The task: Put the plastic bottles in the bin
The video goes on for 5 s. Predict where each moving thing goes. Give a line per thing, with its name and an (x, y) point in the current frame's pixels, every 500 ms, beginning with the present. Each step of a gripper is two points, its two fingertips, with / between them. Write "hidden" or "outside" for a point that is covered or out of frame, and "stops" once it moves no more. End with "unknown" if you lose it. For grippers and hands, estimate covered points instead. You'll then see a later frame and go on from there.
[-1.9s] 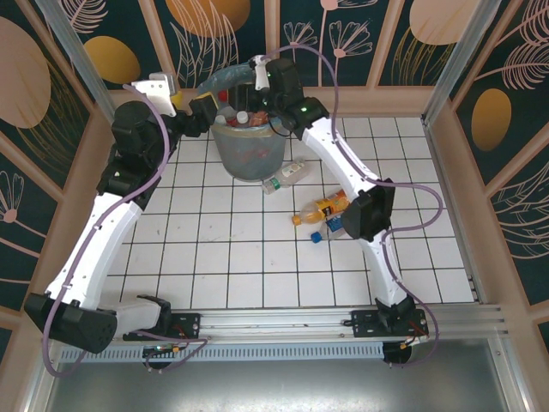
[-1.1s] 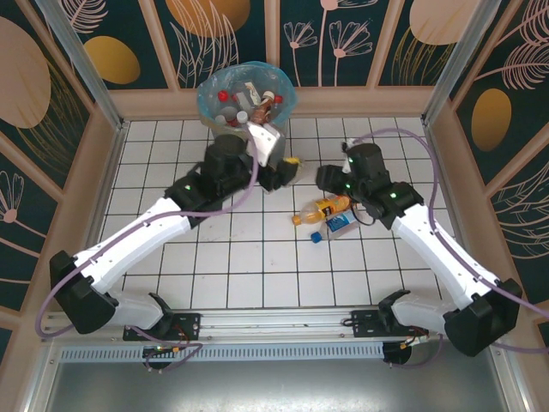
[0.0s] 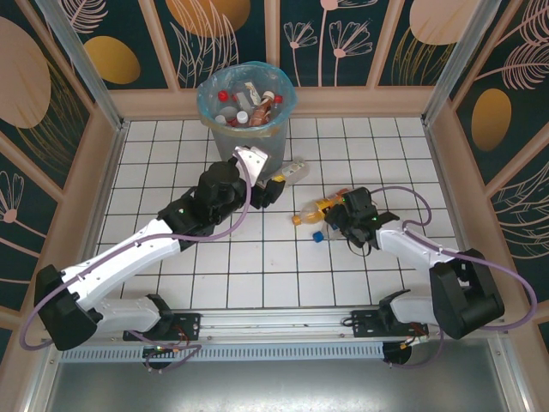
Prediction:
blue-capped clear bottle: (339, 225) (353, 231) (354, 211) (302, 119) (248, 78) (237, 93) (235, 103) (233, 110) (233, 115) stops
robot's left gripper: (258, 160)/(283, 175) (255, 159)/(280, 174) (246, 150)/(272, 162) (195, 86)/(224, 88) (182, 106)/(208, 106) (166, 99)/(194, 97) (165, 100)/(193, 98) (164, 101)/(192, 98) (164, 101)/(192, 98) (167, 102)/(194, 100) (208, 109)/(232, 113)
robot's right gripper: (331, 216)/(349, 231) (336, 222)/(353, 236) (343, 203)/(355, 211) (287, 107)/(302, 109) (232, 73)/(247, 69) (212, 85)/(233, 76) (211, 92)/(230, 83) (209, 78)/(212, 77) (221, 96)/(223, 96) (218, 72)/(224, 72) (275, 113)/(290, 114)

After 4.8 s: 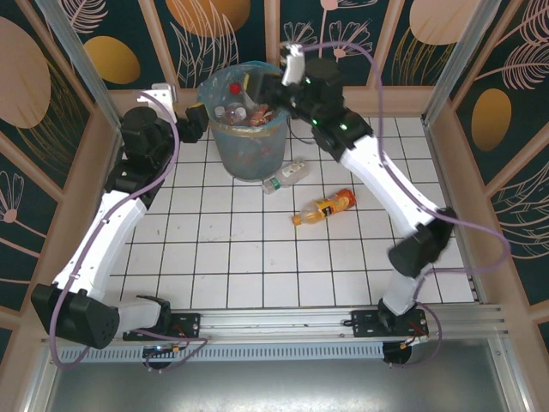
orange juice bottle: (326, 207) (326, 207) (326, 207) (326, 208) (324, 208) (325, 203) (327, 197) (328, 192) (327, 188) (326, 184) (323, 179)
robot's left gripper: (180, 104)/(203, 103) (269, 141)/(291, 152) (322, 167)/(340, 181) (329, 191)/(344, 206) (329, 196)/(342, 209) (331, 197)/(340, 206) (335, 185)/(344, 193) (334, 187)/(342, 195) (338, 177)/(346, 184) (334, 173)/(342, 181) (333, 167)/(342, 174)
robot's right gripper: (246, 76)/(258, 75) (314, 171)/(332, 175) (384, 189)/(401, 200) (382, 199)/(400, 209) (380, 199)/(398, 209) (371, 198)/(388, 208) (368, 190)/(385, 198) (361, 187)/(378, 194) (355, 179)/(371, 185) (347, 178)/(363, 182) (345, 179)/(361, 184)

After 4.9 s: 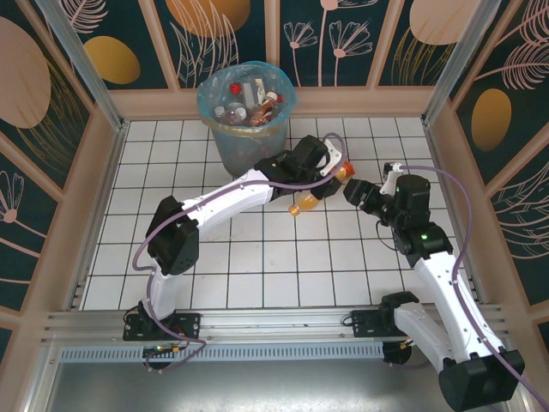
orange juice bottle: (323, 187) (319, 147) (293, 105) (242, 72) (227, 79) (226, 81) (225, 82) (224, 81) (226, 70) (225, 101) (223, 102)
robot's left gripper: (331, 175)/(340, 183) (325, 132)/(335, 140) (294, 88)/(306, 95) (241, 53)/(254, 58) (223, 60)/(236, 63) (217, 65)/(230, 67) (219, 74)/(231, 76) (219, 61)/(232, 63) (219, 51)/(235, 53) (217, 64)/(243, 67) (215, 50)/(237, 52)
robot's right gripper: (346, 181)/(362, 187) (331, 166)/(345, 165) (308, 132)/(322, 127) (285, 120)/(299, 116) (280, 123)/(294, 120) (244, 122)/(260, 119) (243, 131)/(261, 127) (243, 132)/(262, 128) (240, 137)/(259, 133) (242, 148)/(262, 144) (245, 150)/(265, 147)

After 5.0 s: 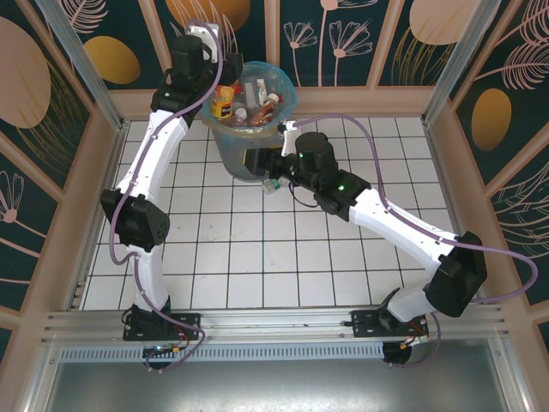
robot's left gripper: (215, 51)/(237, 53) (228, 65)/(230, 65) (226, 83)/(228, 83) (211, 58)/(230, 60) (257, 113)/(276, 119) (297, 164)/(313, 174) (311, 153)/(327, 164) (296, 160)/(312, 170) (299, 165)/(314, 174) (298, 168)/(313, 176) (292, 184)/(305, 192)
robot's right gripper: (245, 150)/(265, 147) (245, 152)/(264, 149) (245, 156)/(264, 154) (252, 151)/(273, 149) (319, 141)/(340, 147) (323, 187)/(338, 192) (314, 187)/(329, 192) (315, 191)/(329, 197) (312, 193)/(326, 198) (308, 195)/(322, 200) (307, 195)/(322, 201)

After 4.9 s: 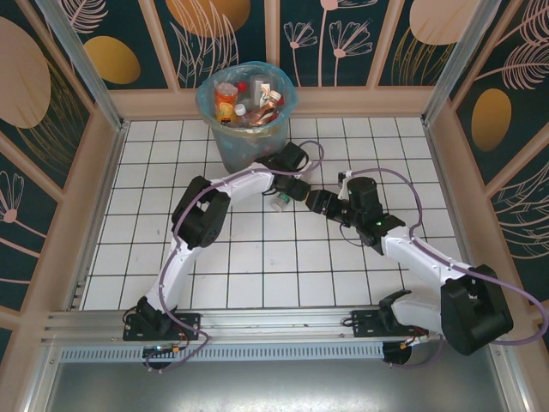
clear bottle with green-white label: (291, 185) (293, 174) (286, 104) (250, 76) (247, 102) (247, 102) (242, 105) stops
robot's left gripper: (291, 183)/(306, 192) (297, 172)/(309, 179) (287, 88)/(304, 97) (244, 51)/(262, 56) (241, 61)/(267, 69) (245, 63)/(255, 65) (249, 86)/(257, 88) (204, 66)/(225, 68) (165, 182)/(186, 178) (158, 190)/(179, 187) (143, 191)/(173, 184)
robot's right gripper: (307, 196)/(322, 201) (307, 190)/(323, 195) (324, 156)/(339, 158) (298, 162)/(314, 163) (299, 162)/(315, 163) (299, 168)/(314, 169) (300, 171)/(315, 171) (300, 164)/(318, 165) (354, 164)/(383, 171) (365, 196)/(396, 199) (377, 185)/(406, 191)

